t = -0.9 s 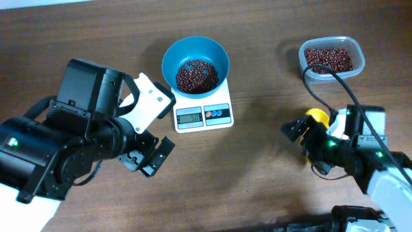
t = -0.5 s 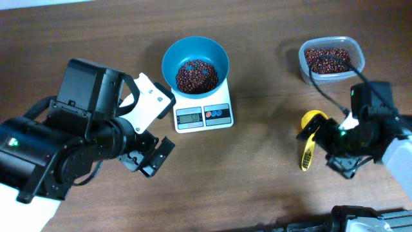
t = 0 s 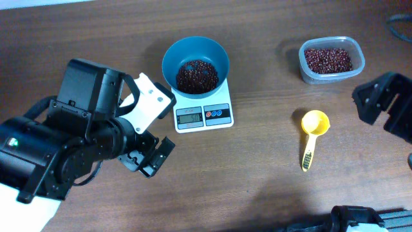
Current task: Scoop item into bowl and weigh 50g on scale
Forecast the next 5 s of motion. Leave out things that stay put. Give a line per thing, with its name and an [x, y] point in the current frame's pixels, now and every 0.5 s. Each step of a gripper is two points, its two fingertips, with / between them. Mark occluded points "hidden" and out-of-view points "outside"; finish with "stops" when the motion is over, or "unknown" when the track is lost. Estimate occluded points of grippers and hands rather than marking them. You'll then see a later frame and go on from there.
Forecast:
left gripper: [171, 99]/[170, 142] [171, 99]/[170, 142] [171, 99]/[170, 142] [171, 99]/[170, 142] [171, 99]/[170, 142] [171, 99]/[170, 142] [171, 99]/[170, 142] [77, 123]/[122, 139] [47, 127]/[104, 129] [62, 127]/[114, 129] [71, 128]/[120, 130]
right gripper: outside [367, 143]/[409, 150] [324, 131]/[375, 121] [304, 111]/[351, 99] [294, 108]/[340, 96] [292, 109]/[336, 98] stops

